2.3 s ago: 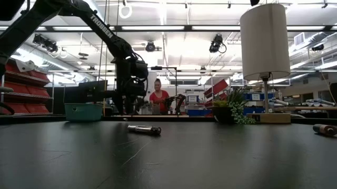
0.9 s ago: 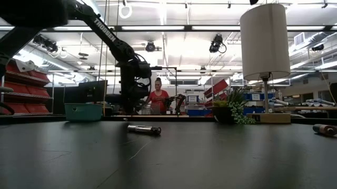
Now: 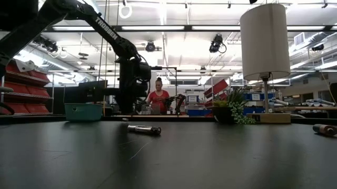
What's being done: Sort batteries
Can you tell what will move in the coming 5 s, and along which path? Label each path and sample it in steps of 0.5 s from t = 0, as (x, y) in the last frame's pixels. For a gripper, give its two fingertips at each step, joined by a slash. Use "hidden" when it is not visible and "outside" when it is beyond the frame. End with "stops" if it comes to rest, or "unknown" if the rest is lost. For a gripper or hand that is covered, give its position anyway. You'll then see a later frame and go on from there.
small black and silver battery: (125, 120) (125, 120) (125, 120) (127, 120) (133, 120) (138, 120) (139, 120) (138, 120) (136, 120) (140, 120) (145, 120)
left gripper: (124, 115)/(129, 115) (124, 116)/(128, 116) (123, 118)/(127, 117) (124, 119)/(127, 119) (126, 121)/(128, 120) (140, 117)/(143, 116) (140, 121)/(143, 120) (138, 122)/(141, 120) (138, 122)/(141, 121) (142, 117)/(145, 116) (147, 111)/(150, 110)

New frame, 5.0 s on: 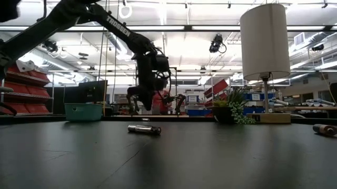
small black and silver battery: (145, 120) (145, 120) (145, 120) (143, 120) (154, 120) stops
left gripper: (147, 111)/(150, 110) (142, 119)/(145, 118) (144, 123)/(147, 121) (145, 120)/(147, 119) (147, 107)/(150, 107) (154, 110)/(158, 110) (147, 112)/(157, 112) (146, 117)/(156, 117) (150, 120)/(159, 120) (152, 118)/(161, 118) (155, 115)/(161, 115)

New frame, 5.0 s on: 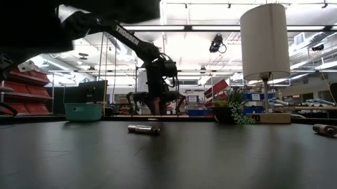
small black and silver battery: (153, 119) (153, 119) (153, 119) (153, 119) (152, 119) (152, 119) (152, 119) (152, 119) (160, 119) (193, 120) (221, 121)
left gripper: (155, 115)/(161, 115) (155, 118)/(161, 118) (154, 119)/(161, 120) (152, 117)/(158, 118) (148, 118)/(155, 118) (147, 119)/(155, 119) (147, 119)/(156, 120) (146, 120)/(155, 121) (153, 119)/(161, 119) (166, 113)/(173, 111) (183, 106)/(191, 102)

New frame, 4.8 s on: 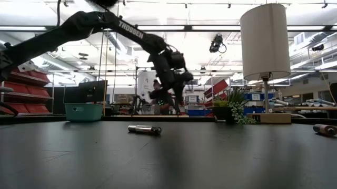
left gripper: (175, 109)/(181, 105) (195, 103)/(206, 97) (208, 108)/(224, 104) (214, 115)/(231, 114) (218, 109)/(233, 107) (196, 85)/(206, 84) (164, 60)/(170, 58) (139, 51)/(143, 47) (131, 51)/(135, 45) stops
right gripper: outside outside outside outside (259, 3)/(263, 2) (263, 9)/(266, 8) (238, 43)/(241, 44) (212, 84)/(217, 87) (210, 105)/(217, 109) (214, 114)/(221, 119) (214, 117)/(221, 120)

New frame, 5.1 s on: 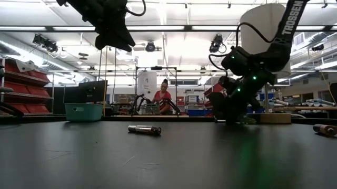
small black and silver battery: (221, 121) (221, 121) (221, 121) (219, 121) (210, 121) (205, 121) (208, 121) stops
left gripper: (131, 52)/(135, 46) (133, 50)/(136, 44) (133, 50)/(136, 44) (133, 50)/(136, 44) (134, 49)/(137, 43) (136, 45)/(140, 38) (138, 46)/(142, 39) stops
right gripper: (214, 118)/(221, 120) (214, 118)/(222, 120) (216, 120)/(224, 121) (212, 117)/(220, 119) (203, 101)/(211, 104) (176, 74)/(182, 82) (187, 89)/(194, 95) (197, 104)/(206, 108) (203, 113)/(212, 115) (204, 117)/(212, 118) (206, 121)/(213, 122)

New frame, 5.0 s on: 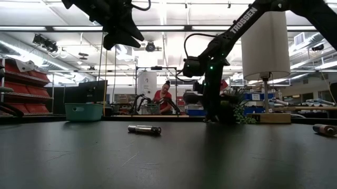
small black and silver battery: (210, 121) (196, 82) (182, 42) (175, 20) (173, 18) (172, 20) (135, 44) (90, 72) hidden hidden hidden
left gripper: (140, 47)/(144, 40) (144, 39)/(149, 31) (149, 32)/(153, 22) (159, 29)/(164, 16) (170, 25)/(175, 11) (172, 22)/(173, 16) (135, 43)/(138, 42) (88, 71)/(94, 72) (88, 100)/(92, 100) (86, 107)/(95, 107) (112, 79)/(118, 76)
right gripper: (206, 121)/(213, 122) (194, 81)/(199, 83) (181, 41)/(185, 43) (174, 18)/(177, 22) (172, 15)/(176, 20) (172, 15)/(174, 18) (174, 15)/(176, 20) (176, 15)/(179, 22) (173, 8)/(174, 11) (172, 5)/(173, 12) (212, 17)/(213, 24)

